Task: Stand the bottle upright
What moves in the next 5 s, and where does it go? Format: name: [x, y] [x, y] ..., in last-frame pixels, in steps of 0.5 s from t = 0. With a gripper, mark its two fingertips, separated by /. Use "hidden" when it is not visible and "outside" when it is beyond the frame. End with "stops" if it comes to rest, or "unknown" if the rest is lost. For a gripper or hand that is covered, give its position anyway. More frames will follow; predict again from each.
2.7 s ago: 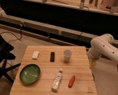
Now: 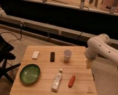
robot gripper: [84, 53]/[88, 68] [82, 53]/[86, 68] [81, 53]/[84, 69] [75, 53]/[82, 68] [71, 54]/[81, 68] [70, 55]/[79, 69] [68, 56]/[78, 69] [67, 57]/[77, 70] [65, 59]/[76, 71] [64, 60]/[74, 71] [62, 61]/[73, 72]

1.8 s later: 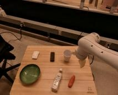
robot gripper: [72, 53]/[81, 68] [70, 54]/[80, 68] [69, 56]/[79, 69] [67, 57]/[77, 70] [66, 58]/[76, 70] [64, 59]/[75, 71] [63, 61]/[74, 72] [61, 62]/[72, 72] [60, 63]/[71, 73] [58, 64]/[70, 74] [56, 66]/[69, 74]

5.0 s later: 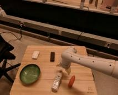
robot gripper: [56, 66]/[69, 74] [57, 66]/[68, 75] [57, 67]/[68, 75] [57, 68]/[67, 75] [58, 68]/[67, 75] [58, 69]/[66, 75] [58, 70]/[66, 75] [59, 71]/[65, 75] [59, 71]/[65, 75] [59, 72]/[64, 75] [60, 73]/[64, 75]

